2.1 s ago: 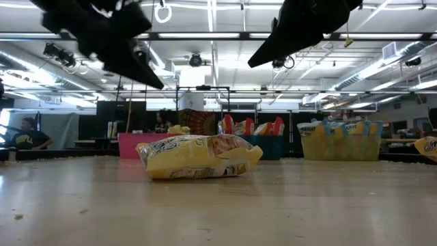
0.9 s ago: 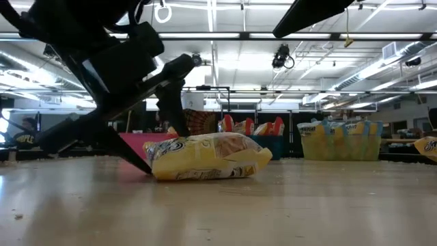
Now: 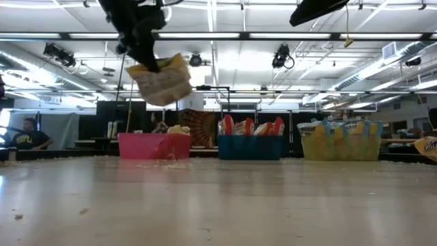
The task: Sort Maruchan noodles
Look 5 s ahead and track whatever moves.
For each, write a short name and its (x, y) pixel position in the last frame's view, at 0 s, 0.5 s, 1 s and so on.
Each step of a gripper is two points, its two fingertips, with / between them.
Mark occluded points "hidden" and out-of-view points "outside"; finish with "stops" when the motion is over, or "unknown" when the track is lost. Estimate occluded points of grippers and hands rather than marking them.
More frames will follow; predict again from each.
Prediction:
yellow Maruchan noodle packet: (161, 81) (147, 107) (152, 129) (163, 132) stops
robot's left gripper: (157, 73)/(157, 73) (144, 97)/(145, 97) (151, 123)/(151, 122) (157, 125)/(161, 123) (150, 101)/(159, 95) (130, 49)/(133, 40) outside outside outside outside outside
robot's right gripper: (294, 21)/(292, 25) (295, 27)/(293, 32) (307, 19)/(303, 27) (306, 20)/(301, 27) (303, 25)/(299, 31) (281, 45)/(280, 46) (288, 40)/(285, 42) (302, 13)/(294, 22) outside/(311, 7) outside/(307, 9) (310, 4)/(302, 15)

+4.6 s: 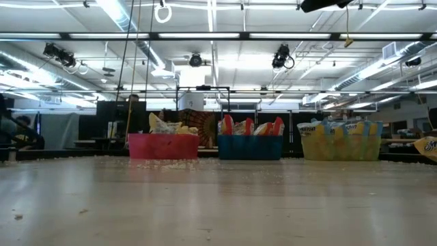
yellow Maruchan noodle packet: (165, 132) (165, 132) (165, 132) (165, 132) (165, 132) (165, 132) (169, 133) (173, 133) (180, 134) (178, 134) (173, 133)
yellow Maruchan noodle packet: hidden hidden hidden hidden (98, 108) (123, 91) (138, 103) (154, 115) (166, 122) (158, 125) (153, 130)
pink plastic basket: (163, 146) (163, 146) (163, 146) (163, 146) (163, 146) (164, 146) (166, 146) (169, 146) (175, 146) (174, 146) (170, 146)
yellow Maruchan noodle packet: (182, 139) (182, 139) (182, 139) (182, 139) (182, 139) (182, 139) (185, 139) (188, 139) (195, 139) (194, 139) (190, 139)
robot's left gripper: outside outside outside outside (113, 90)/(112, 90) (133, 79)/(133, 79) (145, 92)/(145, 92) (158, 112)/(157, 112) (165, 113)/(165, 113) (152, 126)/(151, 126) (149, 111)/(139, 114)
robot's right gripper: outside/(304, 11) (312, 4)/(304, 15) (317, 10)/(308, 20) (312, 14)/(304, 24) (276, 45)/(275, 48) (263, 65)/(263, 65) (279, 76)/(278, 75) (299, 82)/(297, 80) (300, 81)/(298, 80) (298, 80)/(297, 77) (289, 81)/(289, 77)

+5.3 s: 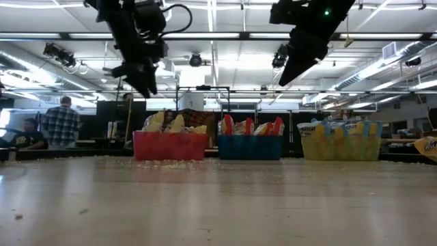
yellow Maruchan noodle packet: (173, 133) (173, 133) (173, 133) (173, 133) (172, 135) (165, 136) (153, 135) (147, 134) (146, 133) (148, 132) (162, 131)
yellow Maruchan noodle packet: (153, 130) (153, 130) (153, 130) (153, 130) (150, 131) (146, 130) (136, 130) (128, 131) (127, 131) (130, 130) (146, 129)
yellow Maruchan noodle packet: (434, 150) (434, 150) (434, 150) (434, 150) (434, 150) (434, 150) (434, 150) (427, 150) (412, 151) (386, 152) (318, 152)
pink plastic basket: (170, 146) (170, 146) (170, 146) (170, 146) (168, 146) (162, 146) (153, 146) (146, 146) (146, 146) (148, 146) (158, 146)
yellow Maruchan noodle packet: (190, 139) (190, 139) (190, 139) (190, 139) (189, 139) (183, 139) (175, 138) (169, 137) (169, 137) (171, 137) (182, 138)
robot's left gripper: (155, 93)/(149, 98) (163, 82)/(172, 83) (172, 114)/(185, 117) (177, 112)/(191, 112) (180, 123)/(193, 124) (166, 117)/(167, 117) (148, 115)/(149, 115) (137, 123)/(142, 125) (112, 94)/(123, 98) (130, 121)/(138, 123) (177, 87)/(185, 86)
robot's right gripper: (282, 85)/(283, 81) (273, 87)/(273, 84) (269, 86)/(267, 85) (281, 102)/(277, 99) (293, 98)/(288, 96) (319, 71)/(314, 71) (354, 74)/(350, 76) outside outside (405, 122)/(396, 127) (309, 97)/(306, 96)

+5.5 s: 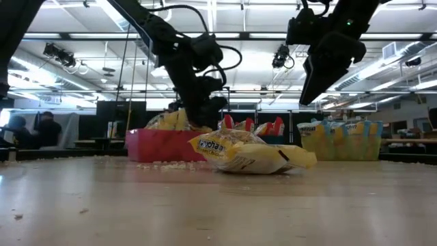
yellow Maruchan noodle packet: (175, 130) (137, 130) (121, 130) (121, 131) (121, 131) (122, 132) stops
yellow Maruchan noodle packet: (163, 128) (124, 126) (109, 125) (108, 125) (106, 127) (96, 128) (97, 128) (97, 128) (100, 128) stops
yellow Maruchan noodle packet: (251, 152) (251, 152) (251, 152) (251, 152) (251, 152) (251, 152) (251, 152) (249, 153) (237, 153) (220, 153) (214, 152)
pink plastic basket: (169, 146) (134, 145) (120, 145) (119, 145) (116, 145) (109, 146) stops
yellow Maruchan noodle packet: (193, 138) (159, 137) (145, 137) (145, 137) (140, 137) (134, 138) stops
robot's left gripper: (207, 130)/(214, 132) (160, 125)/(163, 128) (144, 114)/(141, 116) (135, 127)/(133, 132) (138, 117)/(138, 118) (106, 123)/(106, 123) (109, 127)/(109, 127) (110, 126)/(111, 126) (116, 115)/(117, 118) (164, 76)/(166, 74) (219, 106)/(224, 103)
robot's right gripper: (304, 104)/(302, 103) (305, 104)/(302, 104) (291, 100)/(287, 101) (287, 104)/(284, 105) (283, 111)/(279, 111) (279, 112)/(275, 112) (316, 168)/(293, 157) (307, 175)/(273, 149) (284, 169)/(259, 148) (254, 146)/(252, 143) (264, 128)/(256, 120)

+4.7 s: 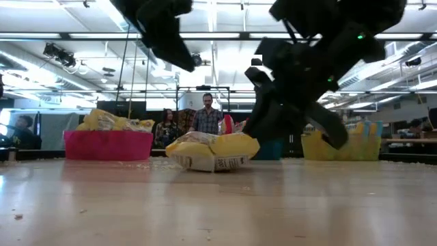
yellow Maruchan noodle packet: (212, 152) (215, 152) (206, 152) (162, 151) (162, 151) (163, 149) (171, 138) (165, 122) (100, 83) (99, 100) (97, 110)
robot's left gripper: (194, 71)/(195, 68) (226, 124)/(235, 122) (237, 148)/(246, 149) (216, 169)/(218, 171) (206, 138)/(206, 138) (203, 144)/(203, 145) (193, 163)/(192, 166) (188, 105)/(188, 105) (113, 73)/(113, 74) (88, 89)/(88, 89) (122, 109)/(122, 109)
robot's right gripper: (245, 144)/(241, 140) (307, 107)/(293, 101) (320, 82)/(309, 81) (320, 93)/(309, 90) (325, 93)/(313, 91) (346, 98)/(333, 95) (347, 95)/(335, 93) (348, 95)/(336, 94) (339, 92)/(329, 91) (332, 90)/(324, 90) (340, 92)/(330, 91)

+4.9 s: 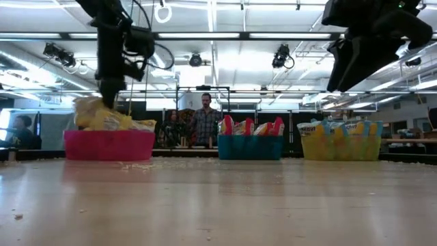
yellow Maruchan noodle packet: (126, 133) (138, 127) (149, 121) (149, 121) (149, 121) (149, 121) (148, 121) (142, 121) (141, 122) (144, 123) (166, 121)
yellow Maruchan noodle packet: (107, 128) (111, 121) (114, 113) (114, 113) (114, 113) (114, 113) (113, 113) (107, 113) (105, 115) (107, 115) (128, 114)
yellow Maruchan noodle packet: (98, 114) (96, 92) (94, 70) (101, 81) (107, 91) (112, 100) (109, 104) (100, 111) (93, 114) (96, 112) (128, 96)
pink plastic basket: (110, 146) (120, 145) (130, 144) (130, 144) (130, 144) (130, 144) (129, 144) (122, 144) (115, 144) (119, 144) (150, 144)
yellow Maruchan noodle packet: (137, 137) (154, 131) (171, 126) (171, 126) (171, 126) (171, 126) (169, 126) (163, 126) (158, 127) (162, 127) (191, 124)
robot's left gripper: (110, 108)/(110, 108) (141, 95)/(141, 95) (120, 60)/(120, 60) (136, 79)/(136, 79) (143, 84)/(138, 82) (163, 67)/(156, 59) (153, 104)/(152, 105) (141, 116)/(139, 120) (133, 121)/(133, 126) (129, 126)/(129, 126) (154, 92)/(154, 92)
robot's right gripper: (339, 91)/(329, 91) (340, 92)/(330, 91) (341, 92)/(331, 92) (336, 94)/(330, 95) (327, 92)/(323, 92) (327, 94)/(323, 93) (324, 96)/(319, 94) (326, 96)/(320, 95) (325, 95)/(318, 94) (330, 95)/(321, 96) (331, 95)/(321, 96)

